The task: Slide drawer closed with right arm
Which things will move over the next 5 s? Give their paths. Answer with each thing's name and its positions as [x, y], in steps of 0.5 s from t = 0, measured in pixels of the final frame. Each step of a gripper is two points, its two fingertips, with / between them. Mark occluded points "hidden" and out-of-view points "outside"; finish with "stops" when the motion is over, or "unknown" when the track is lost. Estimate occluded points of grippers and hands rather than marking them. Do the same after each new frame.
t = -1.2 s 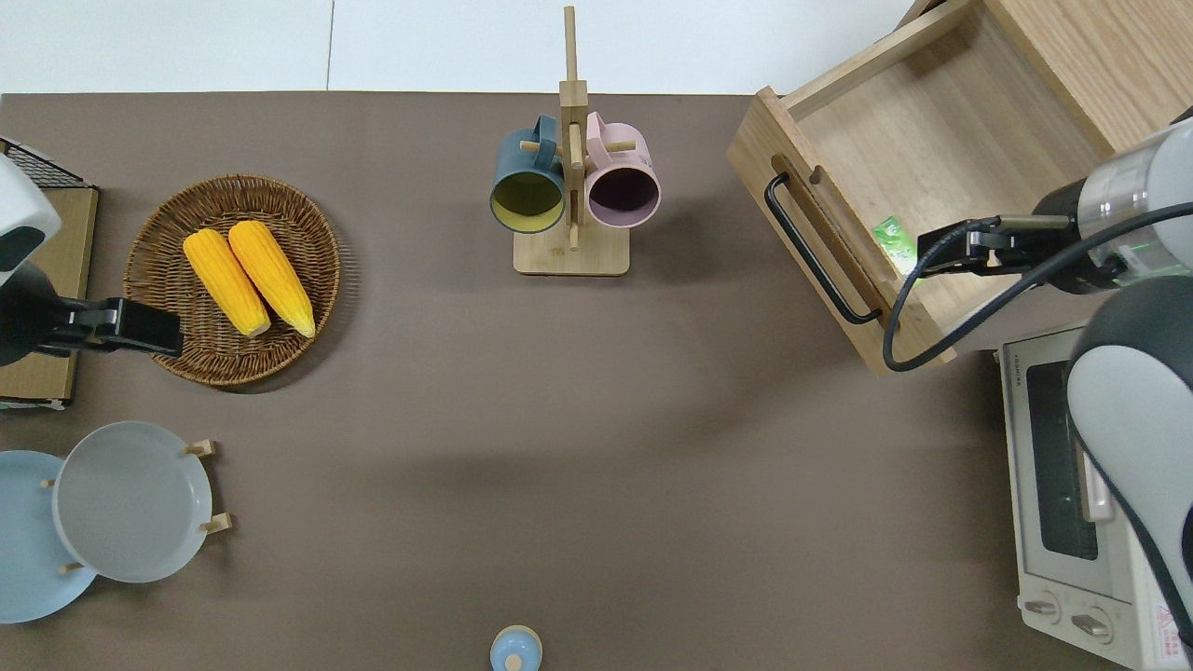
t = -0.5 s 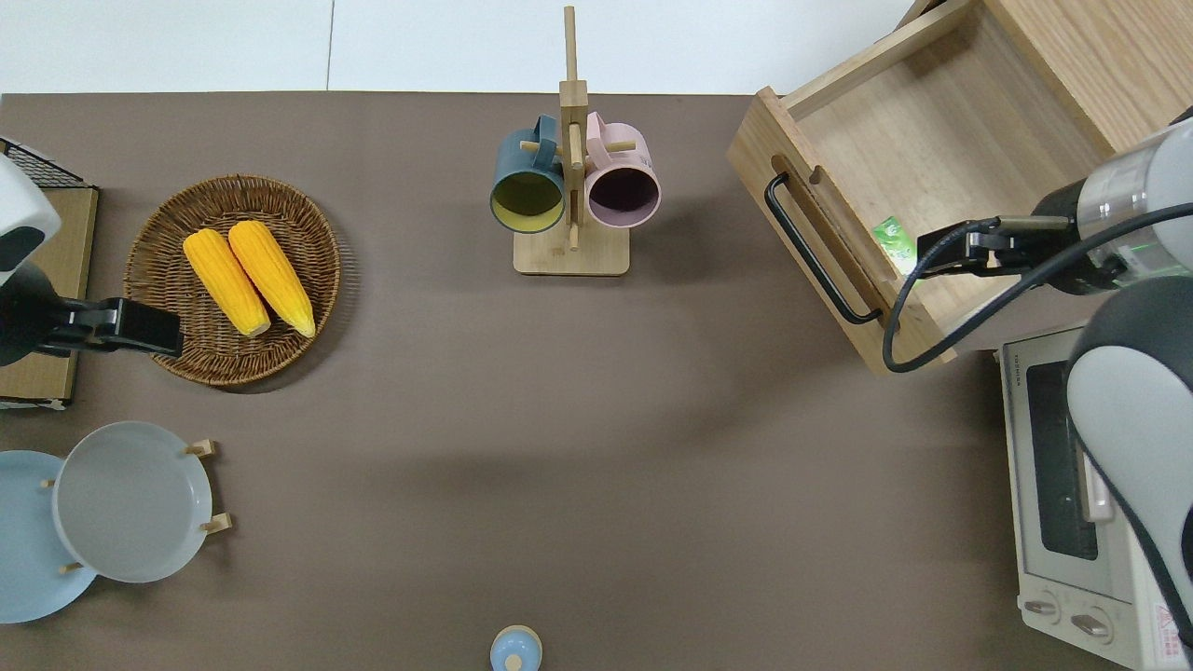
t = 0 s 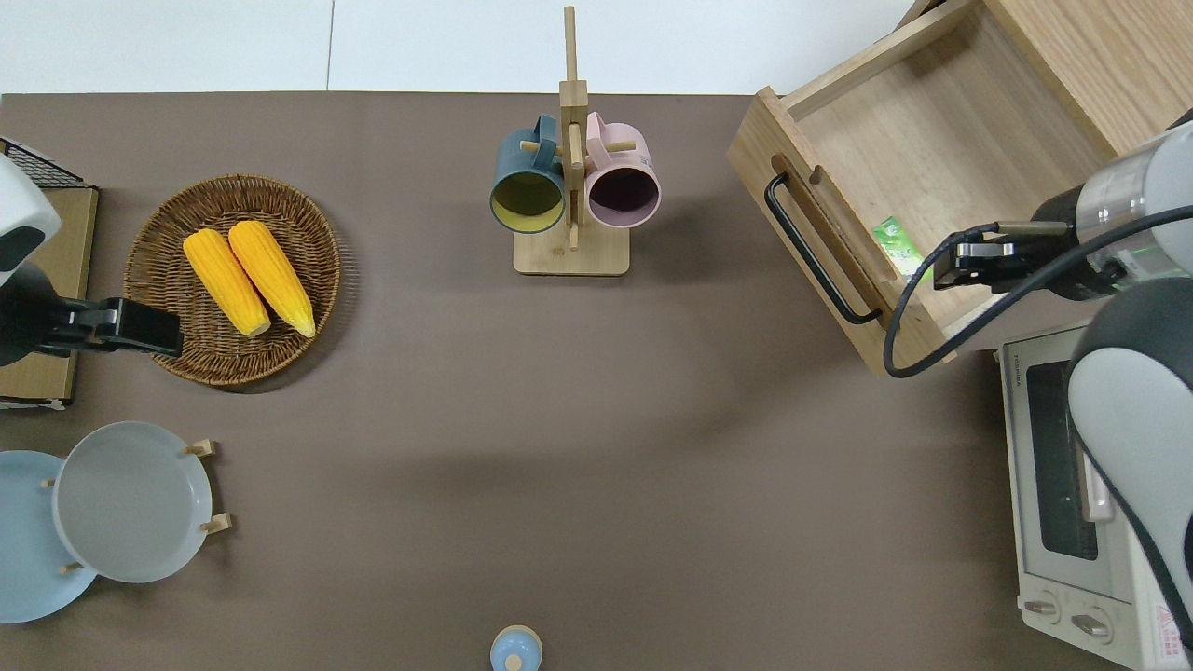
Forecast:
wooden drawer with black handle: [926, 175] [926, 175] [926, 175] [926, 175] [926, 175] [926, 175] [926, 175] [926, 175] [953, 158] [1007, 126] [1059, 94]
right gripper: [934, 255]/[936, 280] [946, 261]/[950, 285] [888, 268]/[895, 295] [826, 276]/[836, 306] [772, 280]/[785, 311] [774, 254]/[786, 281] [788, 239]/[799, 262] [809, 235]/[820, 256] [843, 218]/[855, 239] [903, 185]/[914, 205] [962, 151]/[973, 171]

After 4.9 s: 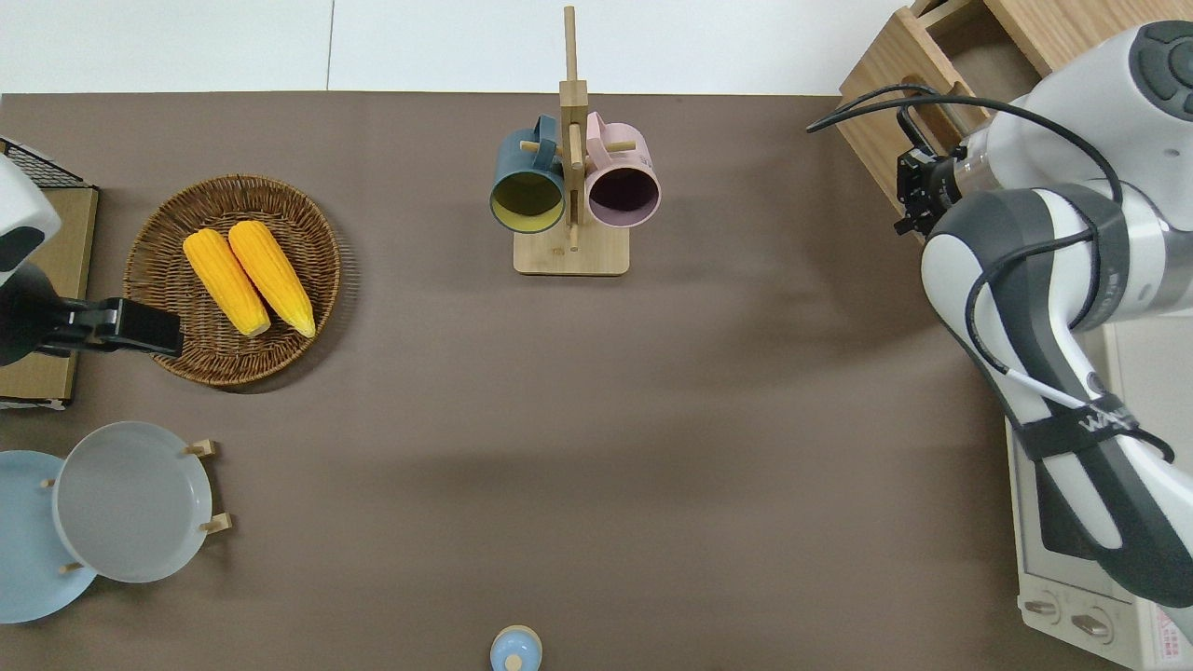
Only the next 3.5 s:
wooden drawer with black handle: [1051, 99] [1082, 79] [1094, 72] stops
right gripper: [952, 157]/[964, 177] [988, 136]/[999, 156] [979, 136]/[990, 158] [948, 148]/[960, 172] [918, 202]/[929, 229] [915, 286]/[923, 315] [955, 296]/[960, 321] [971, 293]/[975, 317]

